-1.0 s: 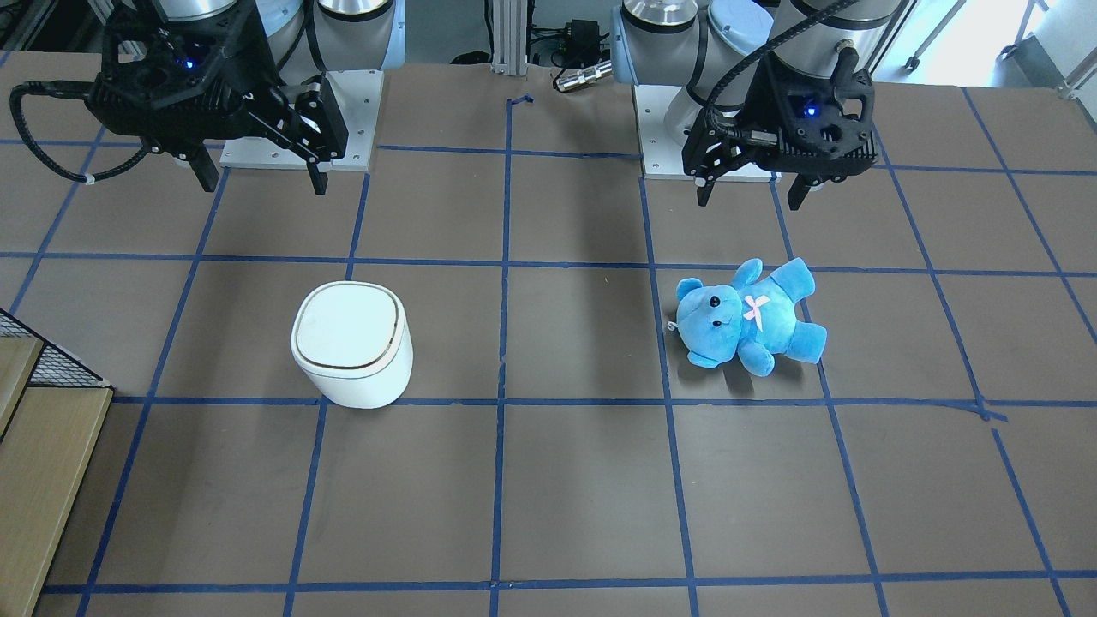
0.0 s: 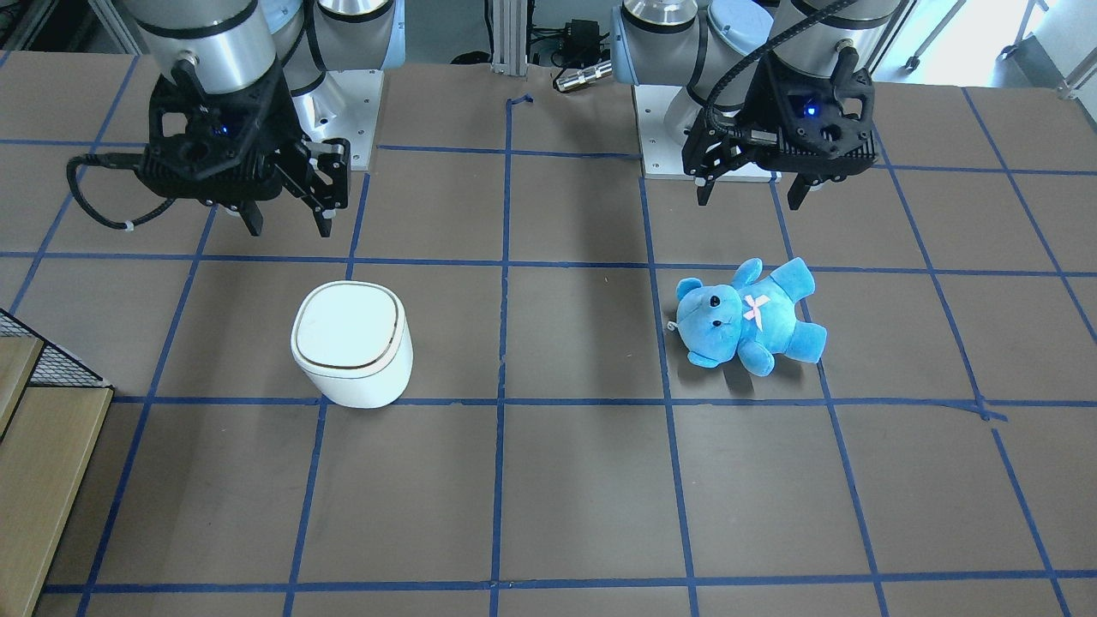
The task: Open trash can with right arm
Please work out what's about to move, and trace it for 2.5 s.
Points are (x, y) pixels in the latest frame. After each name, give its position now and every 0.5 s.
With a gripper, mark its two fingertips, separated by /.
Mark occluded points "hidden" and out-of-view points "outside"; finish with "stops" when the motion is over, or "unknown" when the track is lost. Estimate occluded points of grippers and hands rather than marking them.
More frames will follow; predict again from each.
left gripper: (257, 235)/(326, 235) (283, 267)/(328, 267) (309, 299)/(331, 299) (309, 303)/(333, 303) (275, 270)/(333, 271) (241, 237)/(333, 238)

